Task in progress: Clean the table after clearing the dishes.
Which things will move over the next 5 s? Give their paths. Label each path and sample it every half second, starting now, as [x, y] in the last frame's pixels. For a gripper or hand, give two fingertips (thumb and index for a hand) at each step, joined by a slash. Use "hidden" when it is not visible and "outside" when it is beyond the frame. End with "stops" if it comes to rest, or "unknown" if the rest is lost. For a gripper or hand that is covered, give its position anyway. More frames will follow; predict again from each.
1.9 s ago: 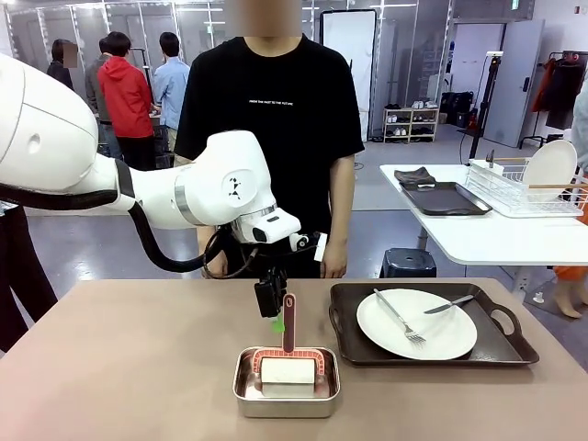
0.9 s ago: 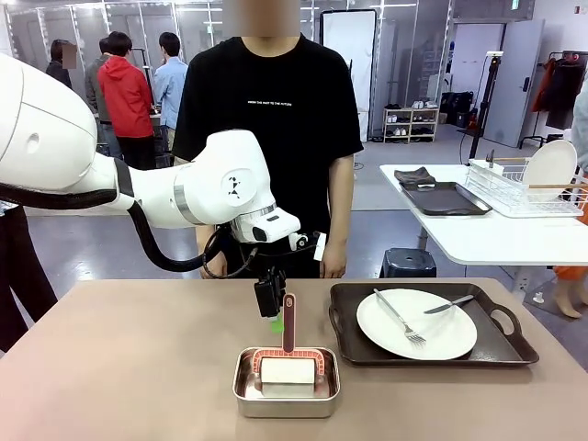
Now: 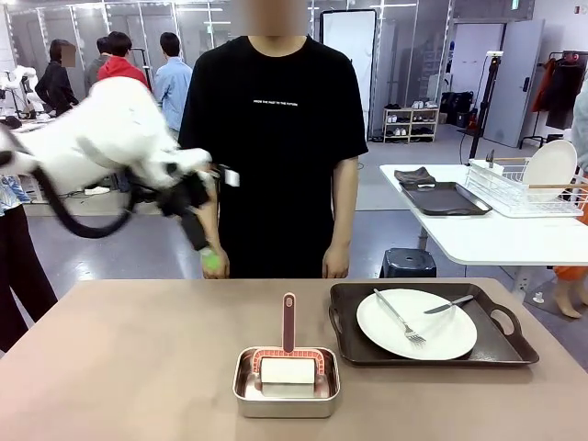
black tray with handles: [430, 323] [430, 323] [430, 323] [430, 323] [430, 323] [430, 323] [429, 318] [443, 271] [450, 211] [441, 190] [444, 195]
white plate: [416, 323] [416, 323] [416, 323] [416, 323] [416, 323] [416, 323] [418, 318] [438, 269] [450, 208] [441, 188] [443, 193]
metal fork: [401, 319] [401, 319] [401, 319] [401, 319] [401, 319] [401, 319] [403, 313] [428, 267] [447, 209] [439, 190] [439, 193]
metal table knife: [448, 305] [448, 305] [448, 305] [448, 305] [448, 305] [448, 305] [448, 297] [443, 251] [435, 195] [427, 177] [424, 182]
hand on the left: [228, 273]/[223, 280] [234, 273]/[230, 280] [250, 273]/[245, 281] [266, 273]/[261, 281] [298, 273]/[294, 282] [328, 282]/[324, 294] [334, 289]/[329, 301] [377, 265]/[370, 274] [426, 222]/[418, 230] [437, 200]/[430, 208] [438, 202]/[431, 210]
hand on the right: [324, 273]/[330, 280] [330, 273]/[335, 280] [347, 272]/[353, 279] [364, 271]/[371, 279] [428, 268]/[438, 275] [471, 282]/[483, 286] [462, 278]/[474, 279] [438, 237]/[446, 239] [412, 189]/[415, 193] [400, 171]/[401, 175] outside
robot's left gripper: [216, 268]/[215, 257] [81, 236]/[86, 253] outside outside stops
robot's right gripper: outside outside outside outside outside outside outside outside outside outside [504, 220]/[495, 196]

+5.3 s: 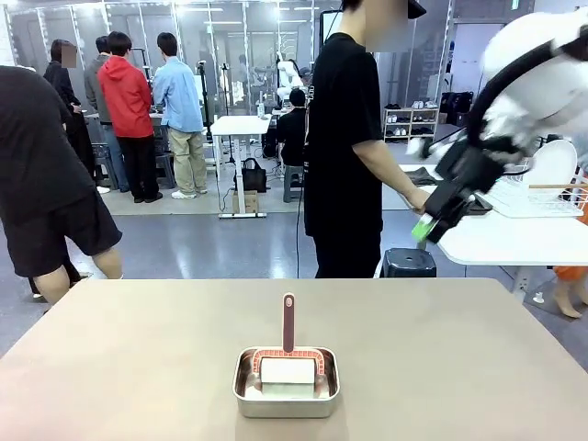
hand on the left: [435, 201]/[428, 210] outside outside outside [438, 197]/[442, 198] outside outside outside outside outside outside
robot's right gripper: [433, 241]/[419, 235] [388, 297]/[376, 310] [386, 299]/[375, 313] [381, 299]/[371, 315] [333, 296]/[329, 314] [317, 289]/[316, 308] [302, 291]/[300, 310] [292, 300]/[290, 319] [292, 303]/[289, 323] [292, 309]/[290, 327] [291, 319]/[290, 330]

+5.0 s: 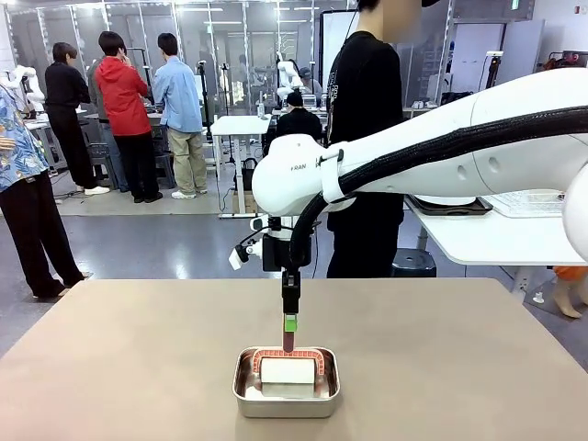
pink lint roller: [288, 351] [288, 351] [288, 348] [289, 333] [299, 312] [327, 297] [363, 300] [374, 309] [373, 309] [376, 312] [375, 315]
metal table knife: hidden hidden [424, 185] [424, 185] [424, 185] [424, 185] hidden [432, 145] hidden hidden [444, 136]
hand on the left: outside outside outside [429, 169]/[435, 170] [424, 177]/[430, 177] [418, 185]/[424, 185] outside [429, 147]/[429, 158] [429, 148]/[429, 158] [427, 150]/[426, 161] [438, 141]/[438, 150]
robot's right gripper: [291, 319]/[290, 330] [291, 326]/[291, 329] [291, 324]/[290, 328] [292, 308]/[292, 310] [296, 289]/[295, 289] [330, 265]/[326, 269] [384, 280]/[377, 281] [397, 291]/[390, 290] [394, 289]/[387, 289] [403, 297]/[396, 295] [402, 303]/[395, 298]

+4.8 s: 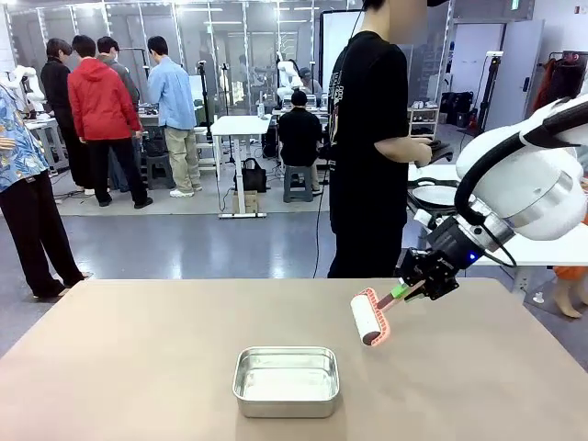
pink lint roller: [378, 313] [372, 318] [370, 327] [372, 330] [391, 330] [414, 329] [436, 328] [459, 328] [472, 327] [475, 327] [482, 326]
white plate: [444, 195] [444, 195] [444, 195] [444, 195] [444, 189] [443, 182] [443, 174] [443, 167] stops
metal table knife: [437, 144] [455, 124] [486, 144] [493, 159] [493, 161] stops
dark gray cloth: [436, 152] [426, 155] [420, 153] hidden hidden hidden hidden hidden [446, 148] [438, 152] [436, 152]
hand on the left: [429, 148]/[428, 159] [450, 131]/[453, 137] [488, 137]/[493, 137] [498, 142]/[503, 139] [489, 145]/[494, 144] [478, 147]/[482, 149] [468, 150]/[470, 155] [457, 153]/[458, 160] [451, 154]/[451, 164] [454, 154]/[451, 163] [455, 152]/[452, 160]
hand on the right: [430, 140]/[437, 148] [419, 146]/[426, 155] outside outside outside outside outside outside [432, 145]/[438, 153] [426, 148]/[435, 155] outside
robot's right gripper: [403, 300]/[396, 295] [396, 309]/[390, 303] [392, 316]/[386, 309] [396, 324]/[390, 317] [410, 325]/[404, 319] [440, 322]/[433, 317] [468, 317]/[460, 314] [492, 311]/[482, 309] [492, 311]/[482, 309] [492, 311]/[482, 309] [497, 306]/[488, 305]

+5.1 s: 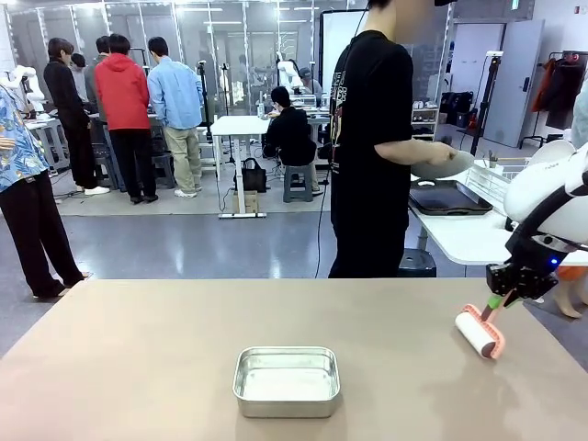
pink lint roller: [483, 326] [521, 325] [529, 303] [537, 273] [540, 267] [540, 268] [540, 268] [540, 268] [531, 262] [478, 237] [391, 245]
white plate: [442, 164] [440, 155] [491, 127] [526, 129] [532, 148] [531, 169] stops
dark gray cloth: [435, 152] [430, 162] [430, 154] [423, 153] hidden hidden hidden [411, 178] [419, 175] stops
hand on the left: [456, 152]/[452, 160] [456, 142]/[455, 151] [512, 107]/[514, 113] [544, 101]/[549, 109] [549, 119]/[556, 123] [549, 141]/[559, 139] [538, 154]/[547, 152] [491, 192]/[492, 202] [372, 225]/[381, 234] [373, 224]/[379, 233] [365, 222]/[372, 231]
hand on the right: outside [424, 137]/[430, 152] outside outside outside outside outside outside [414, 174]/[422, 172] [404, 159]/[413, 155] outside
robot's right gripper: [504, 306]/[494, 304] [540, 302]/[530, 302] [542, 289]/[532, 288] [556, 243]/[545, 243] [556, 244]/[545, 244] [556, 244]/[545, 244] [557, 244]/[545, 244] [557, 244]/[545, 244] [555, 244]/[544, 244] [497, 208]/[489, 211] [392, 220]/[389, 226]

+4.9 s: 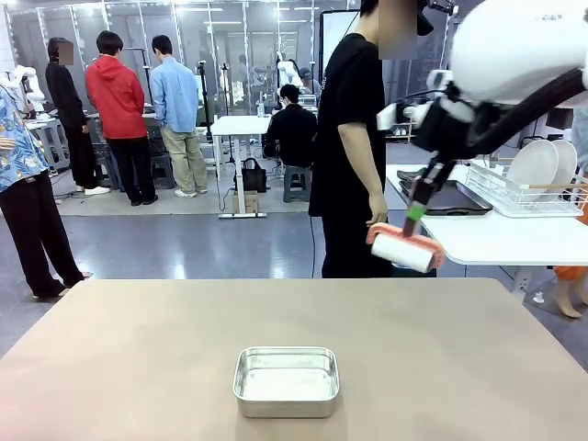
pink lint roller: [407, 237] [327, 277] [293, 307] [285, 323] [288, 332] [286, 338] [285, 346] [286, 355] stops
hand on the left: [367, 222]/[375, 232] [354, 222]/[362, 228] [271, 246]/[268, 253] [193, 253]/[189, 264] [222, 258]/[220, 267] [235, 270]/[232, 279] [234, 272]/[230, 281] [225, 271]/[220, 280] stops
hand on the right: outside outside outside outside [319, 271]/[325, 274] [336, 274]/[343, 278] [347, 274]/[354, 277] outside outside outside outside
robot's right gripper: [414, 212]/[410, 217] [325, 252]/[324, 260] [293, 284]/[293, 293] [286, 299]/[285, 307] [290, 309]/[290, 317] [288, 312]/[287, 320] [284, 326]/[283, 334] [288, 332]/[287, 340] [288, 331]/[287, 339] [288, 330]/[287, 343] [290, 320]/[286, 346]

